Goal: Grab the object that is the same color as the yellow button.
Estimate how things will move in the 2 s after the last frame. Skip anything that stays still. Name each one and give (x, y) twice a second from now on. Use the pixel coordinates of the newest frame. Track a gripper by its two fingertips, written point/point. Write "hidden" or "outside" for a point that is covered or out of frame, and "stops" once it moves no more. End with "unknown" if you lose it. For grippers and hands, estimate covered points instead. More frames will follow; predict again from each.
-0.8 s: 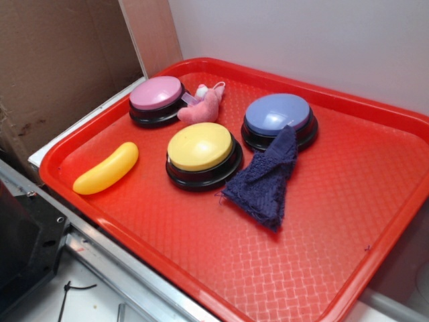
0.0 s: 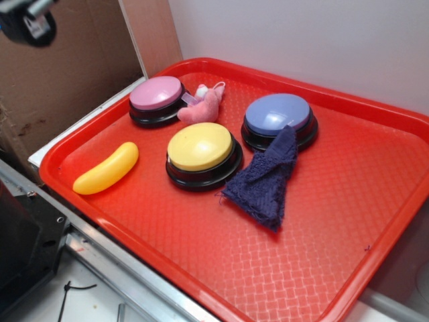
yellow toy banana: (107, 170) (107, 170) (105, 170) (99, 167) (94, 165)
robot's right gripper: (8, 28)/(49, 38) (47, 96)/(90, 106) (86, 139)/(128, 152) (104, 162)/(143, 175) (105, 156)/(131, 165)

